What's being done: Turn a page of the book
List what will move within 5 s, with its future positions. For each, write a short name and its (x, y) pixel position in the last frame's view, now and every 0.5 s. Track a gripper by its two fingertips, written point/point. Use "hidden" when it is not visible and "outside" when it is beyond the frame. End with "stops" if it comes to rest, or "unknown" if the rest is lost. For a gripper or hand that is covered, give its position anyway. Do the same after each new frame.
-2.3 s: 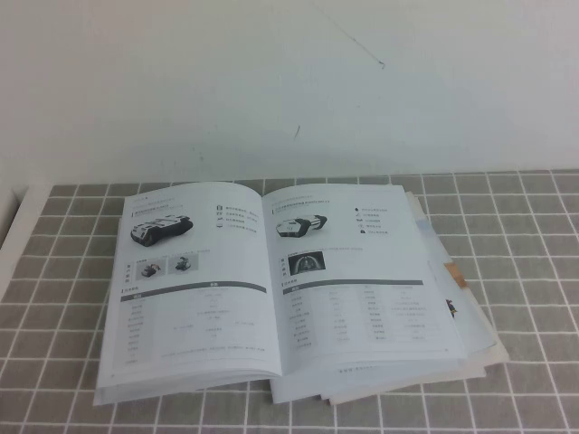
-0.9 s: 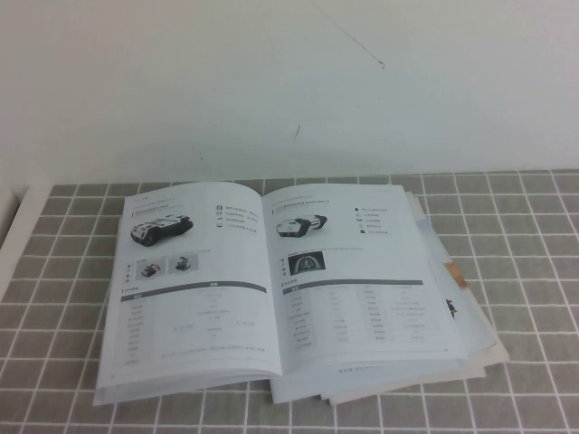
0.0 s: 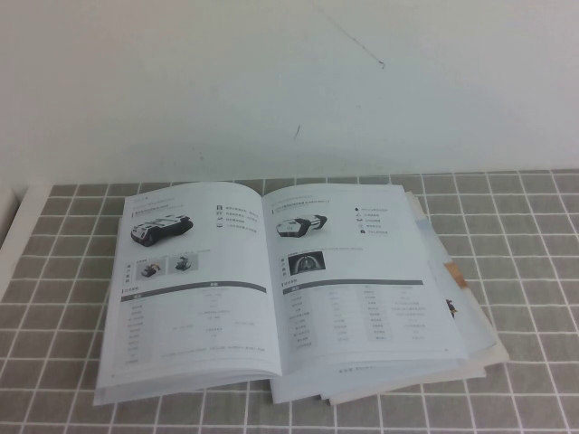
printed booklet page: (355, 274) (355, 274) (355, 274) (355, 274) (355, 274) (355, 274) (355, 274) (355, 274) (355, 274) (354, 272) (345, 260)
robot's left gripper: outside outside outside outside (21, 285)/(21, 285) (96, 258)/(96, 258) (153, 278)/(153, 278) (154, 341)/(154, 341) stops
robot's right gripper: outside outside outside outside outside outside (508, 262)/(509, 262) (426, 269)/(447, 267) (427, 300)/(449, 298) (420, 301)/(441, 300) (402, 288)/(422, 289)

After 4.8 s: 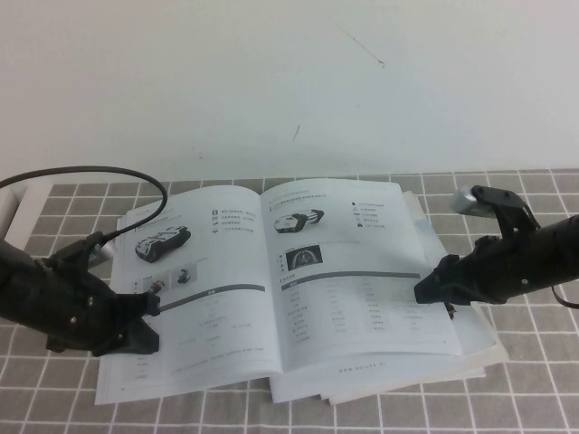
open white booklet: (271, 284) (260, 276) (261, 267) (252, 262) (265, 271) (269, 278) (267, 279) (265, 280) (264, 280) (263, 277) (262, 274)
printed booklet page: (352, 269) (336, 246) (339, 234) (322, 222) (342, 247) (349, 260) (345, 261) (343, 262) (341, 261) (338, 255) (334, 245)
robot's left gripper: (156, 344)/(156, 344) (156, 345)/(156, 345) (156, 345)/(156, 345) (156, 345)/(156, 345) (163, 343)/(163, 343) (209, 263)/(209, 263) (243, 293)/(243, 293) (235, 296)/(235, 296) (236, 296)/(236, 296) (232, 309)/(232, 309) (232, 308)/(232, 308)
robot's right gripper: (415, 297)/(436, 297) (390, 273)/(407, 274) (398, 234)/(417, 234) (377, 220)/(390, 216) (446, 225)/(467, 223) (428, 267)/(448, 264) (419, 283)/(439, 281) (407, 271)/(426, 271) (405, 272)/(424, 271) (402, 274)/(420, 273) (385, 270)/(402, 270)

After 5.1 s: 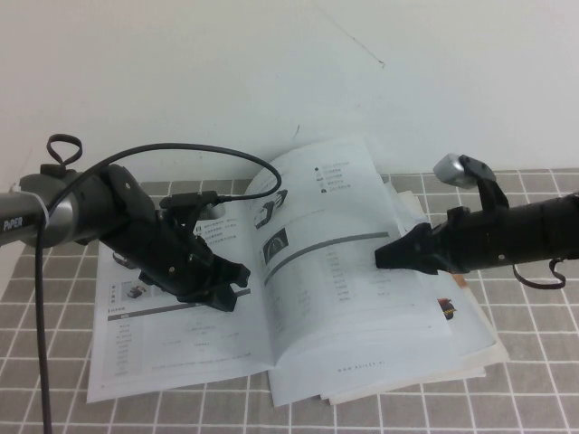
printed booklet page: (333, 243) (317, 231) (315, 227) (314, 223) (314, 222) (314, 222) (314, 222) (314, 222) (311, 220) (307, 217) (298, 214)
robot's left gripper: (232, 309)/(232, 309) (233, 305)/(233, 305) (233, 223)/(233, 223) (323, 293)/(323, 293) (422, 374)/(422, 374) (420, 330)/(420, 330) (377, 355)/(377, 355) (361, 391)/(361, 391) (366, 331)/(366, 331) (351, 308)/(351, 308) (337, 309)/(337, 309)
robot's right gripper: (376, 260)/(391, 260) (357, 225)/(360, 224) (356, 213)/(357, 213) (356, 214)/(357, 214) (356, 214)/(357, 214) (356, 214)/(357, 214) (356, 215)/(357, 215) (356, 215)/(357, 215) (356, 209)/(356, 209) (355, 204)/(356, 204) (389, 133)/(392, 135)

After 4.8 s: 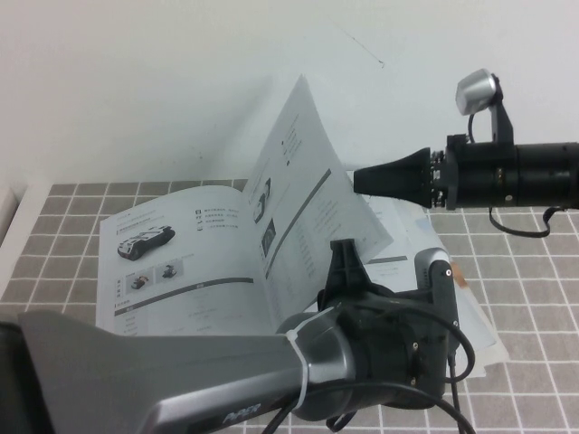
open white booklet: (261, 266) (261, 268) (259, 269) (259, 271) (262, 278) stops
printed booklet page: (304, 215) (289, 213) (271, 217) (176, 249) (181, 292) stops
robot's left gripper: (340, 309)/(340, 309) (323, 307)/(323, 307) (310, 303)/(310, 303) (245, 311)/(245, 311) (230, 342)/(230, 342) (207, 250)/(207, 250) (149, 168)/(149, 168) (106, 358)/(106, 358) (141, 344)/(141, 344) (141, 344)/(141, 344) (87, 336)/(87, 336)
robot's right gripper: (357, 179)/(360, 181) (430, 172)/(432, 172) (404, 314)/(404, 314) (406, 323)/(406, 323) (402, 321)/(402, 321) (405, 263)/(405, 263) (527, 125)/(527, 125) outside outside stops

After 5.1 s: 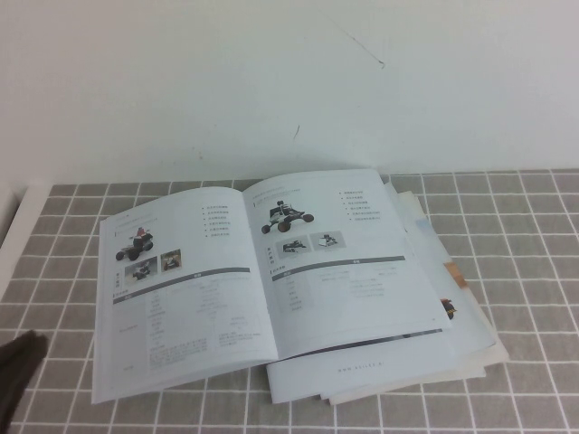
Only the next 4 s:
robot's left gripper: (42, 338)/(42, 338) outside outside stops

